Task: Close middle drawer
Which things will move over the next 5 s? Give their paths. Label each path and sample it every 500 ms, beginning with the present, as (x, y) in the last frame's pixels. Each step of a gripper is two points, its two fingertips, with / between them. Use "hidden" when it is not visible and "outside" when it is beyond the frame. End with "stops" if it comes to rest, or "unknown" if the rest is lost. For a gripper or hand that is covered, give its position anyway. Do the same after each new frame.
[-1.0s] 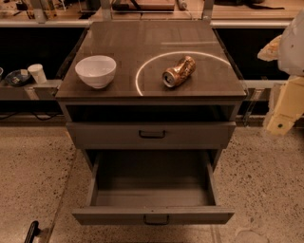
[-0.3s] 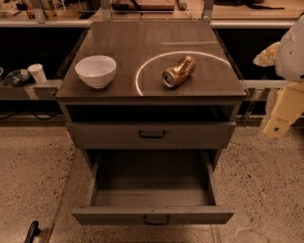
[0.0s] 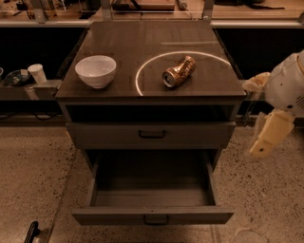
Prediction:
robot gripper: (243, 85)/(250, 157) (226, 118)/(225, 187) (218, 126)/(216, 194) (210, 132)/(209, 199) (195, 147)/(199, 211) (191, 154)/(193, 208) (188, 173)/(189, 203) (185, 190)/(186, 198) (186, 192)/(187, 196) (186, 192)/(186, 197) (183, 198)/(184, 203)

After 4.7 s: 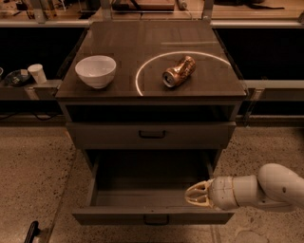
gray drawer with black handle: (153, 186) (153, 186) (153, 186) (153, 186) (153, 185) (153, 182) (153, 175) (153, 163) (153, 155) stops
robot gripper: (185, 193)/(186, 197) (182, 200)/(183, 206) (182, 209)/(183, 214) (184, 217)/(185, 223) (182, 220)/(184, 225) (180, 216)/(180, 224) (178, 206)/(174, 222) (181, 191)/(172, 226) (185, 182)/(173, 230) (183, 180)/(172, 223) (182, 175)/(172, 214)

